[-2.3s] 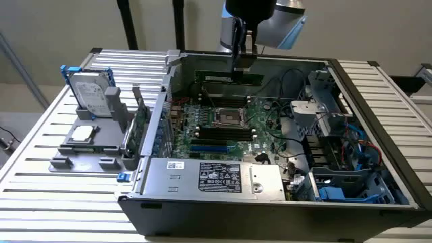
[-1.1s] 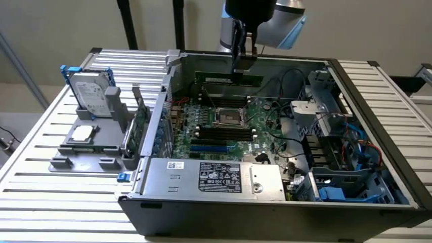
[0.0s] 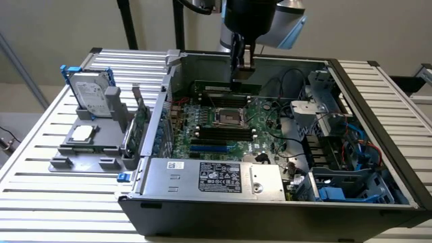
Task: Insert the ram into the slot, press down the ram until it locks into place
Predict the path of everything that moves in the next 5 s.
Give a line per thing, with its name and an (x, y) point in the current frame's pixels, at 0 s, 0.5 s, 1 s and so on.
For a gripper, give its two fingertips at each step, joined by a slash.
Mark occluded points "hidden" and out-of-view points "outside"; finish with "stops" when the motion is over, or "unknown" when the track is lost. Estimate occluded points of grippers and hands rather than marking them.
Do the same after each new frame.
green RAM stick: (227, 88) (227, 92) (227, 96) (226, 100) (226, 103) (226, 107) (228, 110) (229, 113) (229, 116) (228, 120) (228, 123)
gripper: (237, 82)/(237, 83) (237, 86)/(237, 87) (236, 90)/(236, 91) (235, 93)/(235, 94) (235, 97)/(235, 98) (234, 100)/(234, 101) (234, 103)/(234, 104) (236, 106)/(236, 107) (239, 109)/(239, 110) (238, 112)/(239, 113) (237, 115)/(237, 116)

